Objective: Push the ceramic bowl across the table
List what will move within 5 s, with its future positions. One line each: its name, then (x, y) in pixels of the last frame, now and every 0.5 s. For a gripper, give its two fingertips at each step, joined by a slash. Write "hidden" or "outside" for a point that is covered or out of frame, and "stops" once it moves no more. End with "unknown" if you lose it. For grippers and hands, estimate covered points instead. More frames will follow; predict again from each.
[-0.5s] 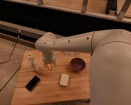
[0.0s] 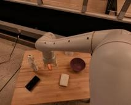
purple ceramic bowl: (78, 65) (78, 65) (78, 65) (78, 65) (78, 65) (78, 65) (78, 65) (83, 65) (90, 65) (97, 67) (101, 67)
robot's right gripper: (46, 70)/(59, 68) (46, 70)/(59, 68) (46, 70)/(59, 68) (46, 70)/(59, 68) (47, 70)/(59, 68) (51, 68)/(62, 66) (59, 66)/(69, 66) (65, 65)/(75, 65) (73, 64)/(83, 66) (81, 67)/(91, 70) (86, 68)/(97, 72)

